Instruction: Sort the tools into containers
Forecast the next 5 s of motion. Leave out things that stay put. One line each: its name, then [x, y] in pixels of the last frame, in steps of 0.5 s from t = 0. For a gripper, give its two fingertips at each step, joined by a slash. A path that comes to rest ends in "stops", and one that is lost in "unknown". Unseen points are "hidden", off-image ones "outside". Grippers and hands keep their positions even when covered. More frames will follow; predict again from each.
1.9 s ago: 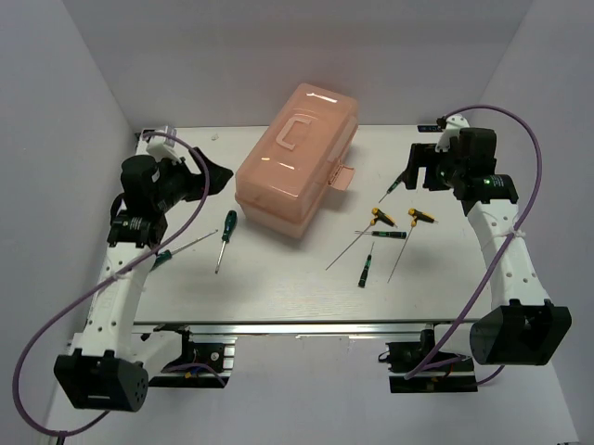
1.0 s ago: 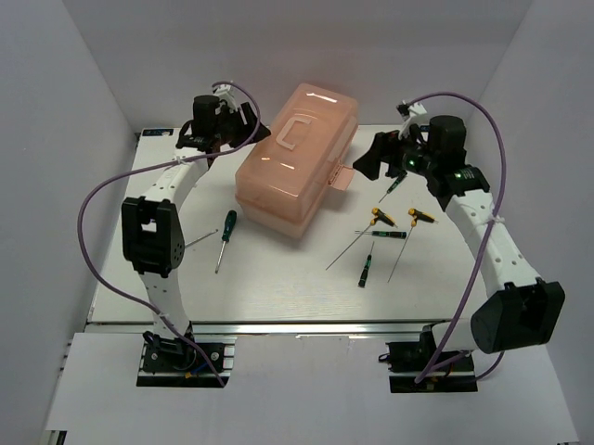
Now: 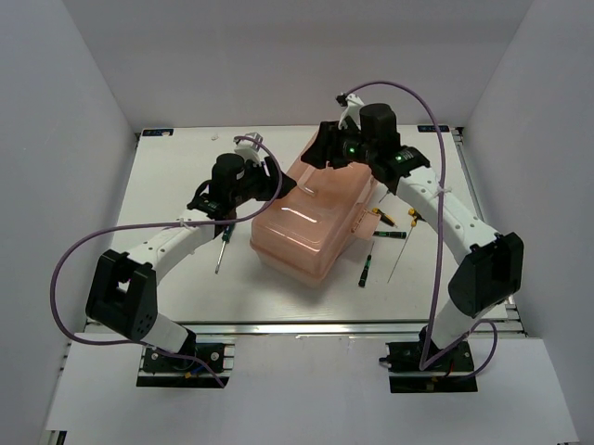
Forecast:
pink plastic toolbox: [317, 204] [317, 204] [317, 204] [316, 203] [305, 196] [300, 193] [300, 193] [300, 193] [300, 193] [300, 193] [305, 190]
robot's left gripper: [281, 184]/[295, 184] [274, 188]/[293, 186] [263, 209]/[282, 209] [264, 209]/[282, 209] [258, 195]/[279, 196] [266, 175]/[287, 175] [269, 170]/[287, 169] [271, 159]/[288, 158] [286, 174]/[300, 172] [294, 172]/[297, 171] [300, 165]/[301, 164]
robot's right gripper: [303, 156]/[317, 154] [307, 170]/[323, 176] [301, 168]/[313, 174] [297, 166]/[310, 176] [287, 166]/[290, 170] [288, 166]/[290, 168] [289, 165]/[291, 168] [287, 164]/[289, 166] [288, 164]/[289, 166] [289, 158]/[295, 165] [378, 130]/[389, 135]

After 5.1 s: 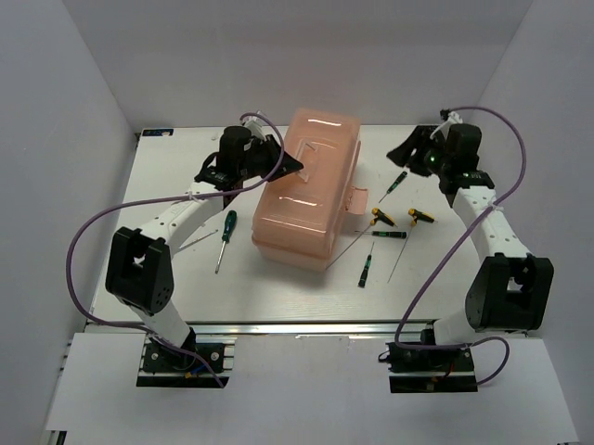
pink plastic toolbox: [307, 189] [296, 178] [291, 176] [283, 172] [285, 167] [286, 168] [288, 175] [287, 175] [281, 181] stops
shorter green-handled screwdriver: [226, 236] [226, 236] [226, 236] [226, 236] [226, 236] [225, 236] [223, 236] [221, 236] [218, 253] [214, 263] [216, 261]
robot's left gripper: [298, 164]/[299, 164] [265, 137]/[266, 136] [259, 143]/[259, 142] [240, 141]/[240, 140] [218, 146]/[219, 145] [215, 149]/[218, 143] [183, 161]/[190, 152] [175, 176]/[185, 167] [209, 235]/[218, 228] [195, 232]/[206, 222] [187, 227]/[192, 223]
robot's right gripper: [387, 154]/[402, 159] [365, 184]/[379, 188] [338, 165]/[351, 170] [344, 163]/[344, 163] [359, 157]/[360, 157] [365, 156]/[366, 156] [368, 156]/[369, 156] [354, 155]/[374, 157] [371, 150]/[390, 139] [367, 170]/[383, 157] [363, 171]/[380, 159]

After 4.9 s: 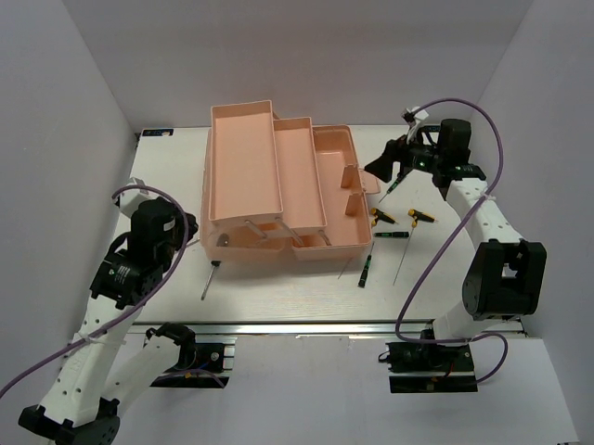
pink plastic toolbox: [281, 185] [281, 185] [281, 184] [285, 175] [286, 172] stops
shorter green-handled screwdriver: [216, 261] [216, 261] [216, 258] [214, 238] [218, 231] [216, 226] [215, 224] [214, 223] [214, 222] [214, 222] [209, 225]
robot's left gripper: [185, 221]/[191, 215] [193, 272]/[202, 265] [206, 277]/[218, 270] [212, 244]/[225, 239] [199, 236]/[213, 232] [206, 245]/[218, 243] [198, 232]/[211, 231] [187, 236]/[200, 236] [193, 238]/[205, 240] [197, 239]/[200, 239] [190, 241]/[192, 241]
robot's right gripper: [365, 167]/[381, 155] [353, 192]/[368, 177] [351, 203]/[365, 187] [352, 206]/[366, 192] [352, 207]/[367, 194] stops

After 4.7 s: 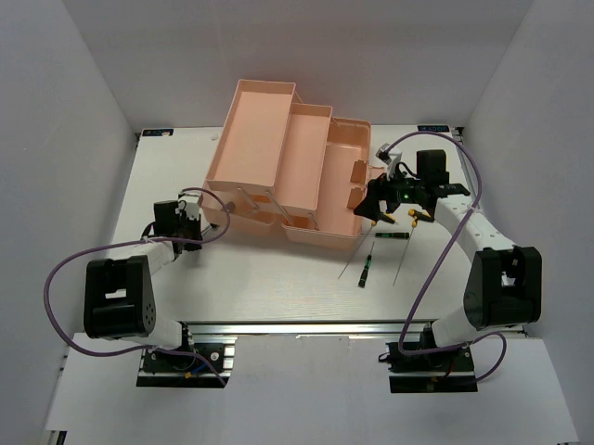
shorter green-handled screwdriver: [214, 222] [203, 228] [193, 233] [182, 239] [183, 238] [184, 237] [184, 237] [166, 192] [205, 153] [239, 140] [239, 144]
robot's left gripper: [196, 239]/[199, 239] [179, 237]/[180, 237] [180, 230]/[181, 230] [176, 211]/[176, 211] [171, 246]/[185, 239] [167, 224]/[180, 216] [171, 232]/[179, 228] [144, 174]/[152, 168] [216, 89]/[226, 89] [223, 109]/[242, 111] [120, 186]/[124, 173]
robot's right gripper: [354, 211]/[369, 197] [355, 209]/[369, 196] [354, 207]/[368, 194] [354, 206]/[368, 192] [354, 211]/[367, 196] [354, 214]/[367, 200] [355, 214]/[368, 200] [357, 212]/[366, 202] [358, 205]/[358, 204] [355, 210]/[363, 195] [348, 210]/[355, 195]

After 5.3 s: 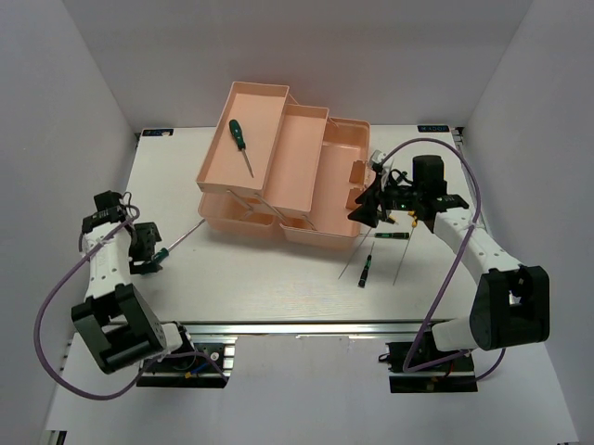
longer green-handled screwdriver: [167, 250] [167, 250] [170, 253] [141, 231] [89, 178] [146, 135] [220, 91] [233, 118] [247, 144] stops
robot's left gripper: [158, 267]/[158, 242] [166, 266]/[160, 246] [161, 262]/[159, 257] [124, 237]/[123, 230] [69, 178]/[71, 170] [125, 110]/[132, 107] [216, 80]/[223, 80] [235, 107]/[242, 108] [234, 113]/[252, 115] [232, 145]/[243, 145] [224, 195]/[237, 193]
robot's right gripper: [348, 215]/[355, 200] [348, 220]/[356, 205] [349, 219]/[357, 205] [350, 217]/[358, 203] [349, 215]/[357, 200] [349, 216]/[357, 202] [352, 218]/[360, 202] [352, 220]/[360, 205] [356, 211]/[373, 196] [381, 199]/[399, 195] [390, 216]/[401, 204]

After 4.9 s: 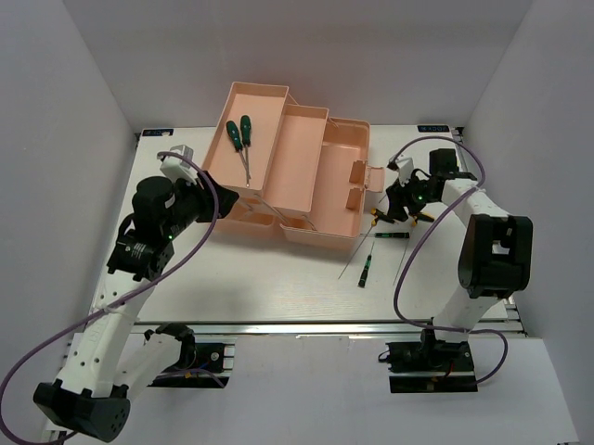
yellow-black T-handle hex key: [370, 231] [370, 231] [370, 231] [371, 228] [386, 211] [400, 194] [365, 170] [346, 168] [340, 167] [335, 165] [334, 165]
robot's left gripper: [223, 194]/[237, 192] [227, 196]/[240, 194] [226, 201]/[240, 198] [224, 201]/[238, 198] [224, 205]/[238, 202] [225, 204]/[238, 202] [228, 199]/[241, 198] [233, 200]/[242, 200] [240, 200]/[249, 199] stops
robot's right gripper: [388, 216]/[400, 205] [389, 217]/[398, 204] [381, 222]/[388, 210] [383, 216]/[386, 212] [400, 217]/[403, 213] [416, 186]/[420, 182] [364, 152]/[367, 146] [382, 150]/[391, 134] [424, 224]/[427, 206] [423, 214]/[425, 200] [422, 223]/[423, 209]

